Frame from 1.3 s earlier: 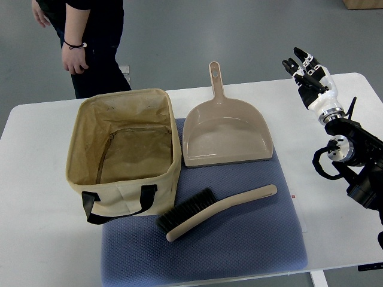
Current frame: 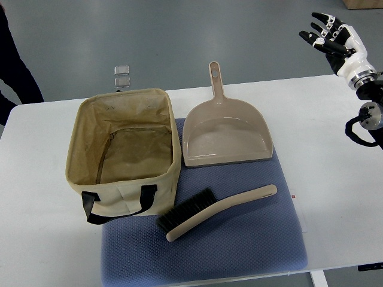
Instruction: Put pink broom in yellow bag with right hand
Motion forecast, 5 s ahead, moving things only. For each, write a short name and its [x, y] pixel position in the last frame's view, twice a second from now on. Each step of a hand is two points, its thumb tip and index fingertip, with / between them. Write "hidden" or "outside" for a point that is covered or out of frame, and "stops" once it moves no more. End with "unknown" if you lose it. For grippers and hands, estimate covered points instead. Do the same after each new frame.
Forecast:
pink broom with black bristles: [212, 210] [212, 210] [212, 210] [212, 210] [212, 210] [212, 210] [212, 210] [211, 213] [221, 194] [244, 137] [246, 69]
white and black robot hand: [311, 39]/[300, 33] [281, 72]/[273, 50] [269, 119]/[254, 96] [266, 171]/[241, 156] [255, 203]/[230, 189] [254, 204]/[231, 191] [251, 202]/[232, 193] [247, 197]/[232, 191] [255, 173]/[243, 167] [282, 119]/[270, 112] [290, 51]/[277, 42]

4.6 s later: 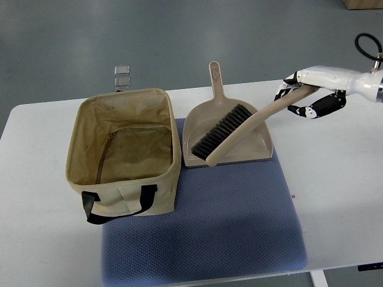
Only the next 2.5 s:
pink broom with black bristles: [248, 125] [245, 56] [183, 99] [147, 132] [142, 142] [136, 139]
white and black robot hand: [288, 108]/[275, 100] [290, 38]/[278, 29] [221, 77]/[208, 70] [180, 107]/[168, 102] [201, 98]/[183, 78] [263, 71]/[265, 46]

